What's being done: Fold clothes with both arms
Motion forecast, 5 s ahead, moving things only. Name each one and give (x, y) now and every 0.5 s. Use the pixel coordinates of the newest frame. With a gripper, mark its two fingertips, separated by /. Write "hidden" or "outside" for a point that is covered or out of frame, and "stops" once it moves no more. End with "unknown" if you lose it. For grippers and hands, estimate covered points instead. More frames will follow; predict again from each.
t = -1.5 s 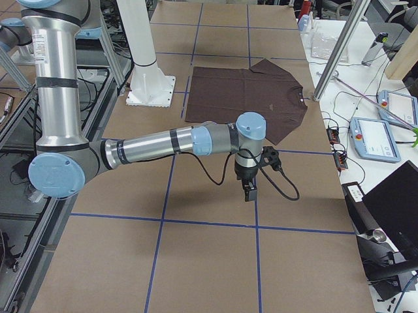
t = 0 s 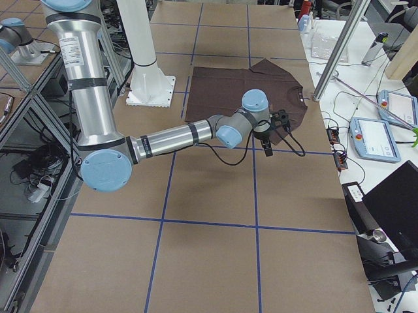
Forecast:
robot's right gripper: (264, 137)/(269, 154) (280, 130)/(283, 144) (282, 129)/(284, 140) (276, 132)/(278, 142) (276, 137)/(277, 146) (277, 137)/(278, 146) (276, 137)/(277, 146) (275, 138)/(276, 147) (276, 138)/(276, 145) (278, 134)/(278, 136) (279, 129)/(279, 129)

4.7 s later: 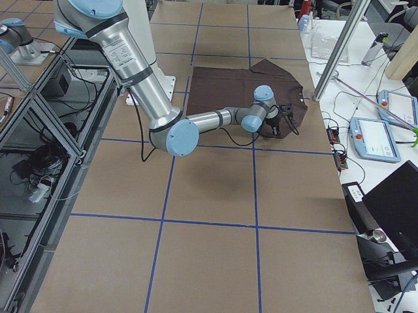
robot's left gripper: outside outside outside outside outside/(254, 3) (262, 25)/(261, 29) (266, 48)/(266, 52) (265, 58)/(266, 61) (264, 60)/(265, 63) stops
robot's right gripper: (278, 134)/(278, 134) (280, 122)/(280, 122) (275, 103)/(275, 103) (273, 99)/(273, 105) (282, 96)/(285, 108) (287, 115)/(293, 130) (286, 122)/(293, 137) (286, 123)/(292, 138) stops

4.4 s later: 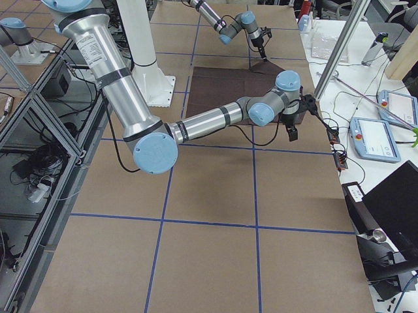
robot's left gripper: (264, 60)/(265, 63) (265, 61)/(265, 63) (267, 62)/(267, 62) (269, 68)/(269, 68) (266, 76)/(266, 76) (264, 74)/(265, 77) (249, 63)/(249, 69) (222, 64)/(221, 68) (198, 64)/(198, 69) (191, 67)/(191, 72) (192, 67)/(192, 72)
robot's right gripper: (285, 125)/(291, 140) (285, 125)/(291, 141) (285, 126)/(291, 141) (285, 126)/(291, 142) (285, 126)/(291, 142) (283, 122)/(289, 138) (254, 106)/(255, 121) (211, 105)/(209, 118) (193, 106)/(190, 119) stops

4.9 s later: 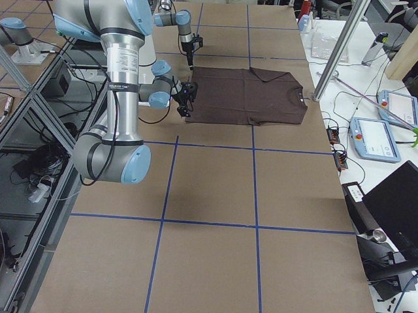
robot's right gripper: (192, 103)/(189, 117) (192, 103)/(189, 116) (192, 102)/(189, 116) (192, 102)/(189, 115) (192, 102)/(189, 115) (193, 102)/(190, 115) (192, 102)/(188, 115) (189, 111)/(185, 118) (189, 114)/(185, 121) (188, 117)/(185, 123) (189, 120)/(189, 120)

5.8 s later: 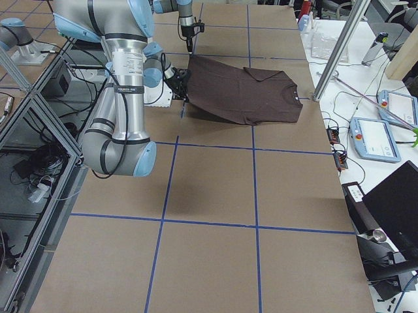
robot's left gripper: (191, 59)/(191, 60) (184, 36)/(184, 36) (213, 40)/(213, 40) (239, 44)/(239, 44) (251, 59)/(251, 59) (255, 66)/(255, 67) (256, 67)/(256, 67) (246, 57)/(245, 63) (226, 61)/(225, 67) (220, 65)/(220, 70) (219, 68)/(219, 69)
robot's right gripper: (188, 103)/(188, 103) (179, 85)/(179, 86) (202, 81)/(202, 82) (237, 88)/(237, 88) (259, 106)/(259, 106) (263, 116)/(263, 117) (264, 117)/(263, 120) (265, 107)/(263, 118) stops

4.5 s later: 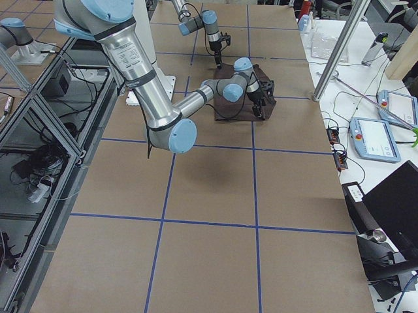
dark brown T-shirt: (243, 93) (243, 91) (243, 90) (249, 85) (256, 80) (260, 80) (263, 80) stops
robot's left gripper: (220, 66)/(220, 70) (219, 69)/(219, 69) (222, 67)/(222, 67) (247, 57)/(247, 57) (273, 57)/(273, 57) (283, 55)/(283, 56) (282, 46)/(281, 53) stops
robot's right gripper: (264, 107)/(262, 118) (264, 107)/(261, 119) (264, 107)/(262, 119) (264, 108)/(261, 120) (264, 108)/(261, 119) (263, 104)/(261, 116) (264, 95)/(261, 106) (260, 94)/(257, 102) (255, 97)/(253, 104) (254, 99)/(253, 103) (254, 100)/(253, 101)

